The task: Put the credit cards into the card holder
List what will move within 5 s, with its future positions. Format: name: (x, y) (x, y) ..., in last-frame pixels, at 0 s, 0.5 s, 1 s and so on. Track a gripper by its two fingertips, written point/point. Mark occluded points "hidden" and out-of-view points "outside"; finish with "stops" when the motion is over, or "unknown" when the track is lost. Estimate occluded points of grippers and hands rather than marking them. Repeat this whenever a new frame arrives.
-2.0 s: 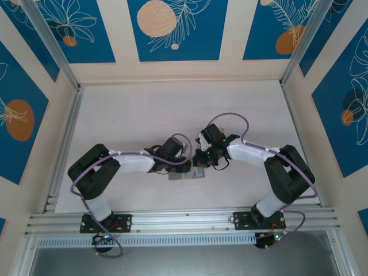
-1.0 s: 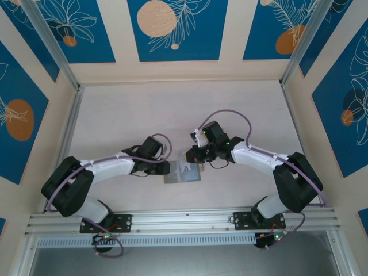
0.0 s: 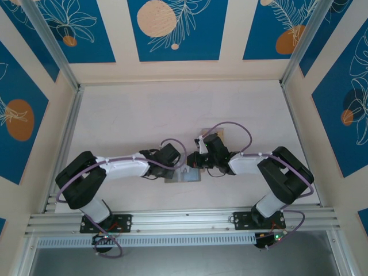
white patterned credit card: (185, 168) (184, 169) (184, 170) (182, 171) (180, 171) (177, 172) stops
robot's right gripper: (186, 161)/(186, 161) (185, 162)/(185, 162) (184, 164)/(185, 164) (183, 169)/(183, 169) (183, 170)/(183, 171) (177, 170)/(178, 170) (175, 171)/(181, 172) (182, 167)/(184, 167) (185, 169)/(185, 169) (181, 169)/(182, 169) (186, 163)/(194, 161)

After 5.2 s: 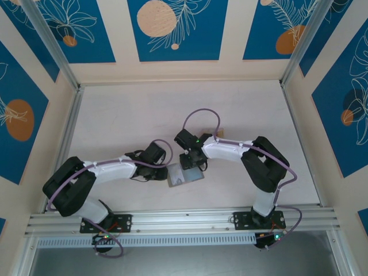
robot's left gripper: (163, 176)/(166, 176) (163, 176)/(166, 176) (164, 176)/(166, 176) (163, 176)/(167, 176) (162, 171)/(170, 170) (165, 170)/(174, 170) (167, 174)/(176, 175) stops
robot's right gripper: (186, 165)/(193, 163) (189, 165)/(190, 165) (181, 165)/(182, 165) (177, 164)/(182, 164) (177, 168)/(177, 168) (185, 150)/(190, 151) (221, 133)/(229, 136) (221, 134)/(225, 135) (220, 134)/(226, 135) (219, 136)/(224, 137) (217, 138)/(221, 139)

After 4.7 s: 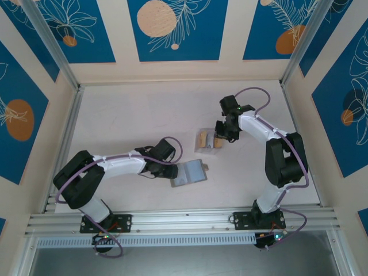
orange credit card: (219, 139) (217, 140) (216, 140) (216, 141) (216, 139) (215, 139) (214, 139) (213, 139) (214, 134) (194, 150) (186, 159)
robot's right gripper: (218, 137)/(222, 138) (217, 139)/(221, 140) (217, 140)/(220, 140) (217, 141)/(220, 142) (219, 139)/(219, 139) (215, 137)/(216, 137) (213, 139)/(215, 139) (213, 139)/(215, 139) (215, 137)/(215, 137) (193, 146)/(193, 146) (187, 162)/(187, 162)

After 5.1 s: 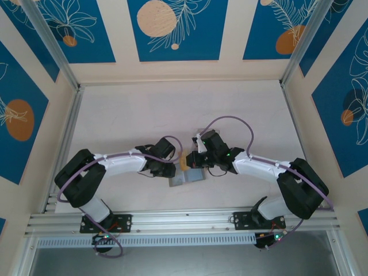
orange credit card: (186, 160) (187, 164) (188, 168) (189, 172) (188, 174) (187, 175) (184, 175) (181, 175) stops
robot's right gripper: (186, 161)/(186, 161) (188, 165)/(189, 165) (190, 170)/(191, 170) (190, 173)/(190, 173) (190, 176)/(190, 176) (191, 178)/(192, 178) (188, 177)/(188, 178) (184, 177)/(184, 177) (182, 178)/(187, 179) (189, 176)/(189, 176) (188, 177)/(188, 177)

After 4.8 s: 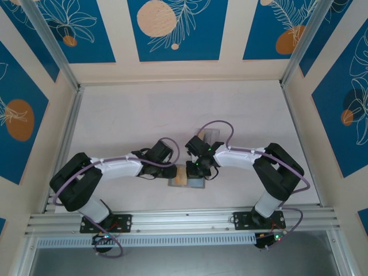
robot's right gripper: (190, 177)/(190, 177) (184, 177)/(186, 177) (186, 171)/(191, 171) (191, 166)/(198, 164) (193, 168)/(194, 167) (186, 165)/(186, 165) (177, 164)/(184, 165) (186, 158)/(190, 158) (197, 167)/(197, 167) (184, 168)/(185, 168) (176, 167)/(182, 169)

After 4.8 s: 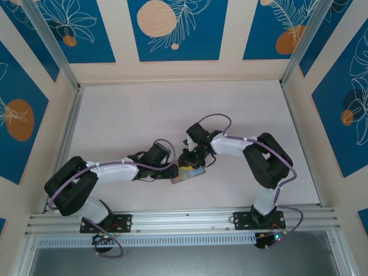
grey card holder with clear sleeves: (187, 170) (185, 168) (182, 167) (181, 166) (181, 166) (181, 166) (180, 167) stops
robot's left gripper: (168, 174)/(177, 174) (165, 179)/(177, 180) (164, 174)/(177, 177) (163, 172)/(177, 176) (163, 166)/(177, 170) (163, 164)/(177, 167) (161, 169)/(175, 173) (154, 167)/(168, 170) (143, 169)/(158, 168) (152, 172)/(166, 173) (155, 171)/(167, 172)
robot's right gripper: (179, 167)/(184, 168) (171, 165)/(179, 167) (170, 164)/(177, 167) (169, 165)/(177, 168) (170, 158)/(179, 162) (171, 154)/(181, 157) (169, 138)/(178, 141) (177, 153)/(187, 156) (173, 162)/(176, 162) (171, 159)/(175, 160) (206, 135)/(212, 136)

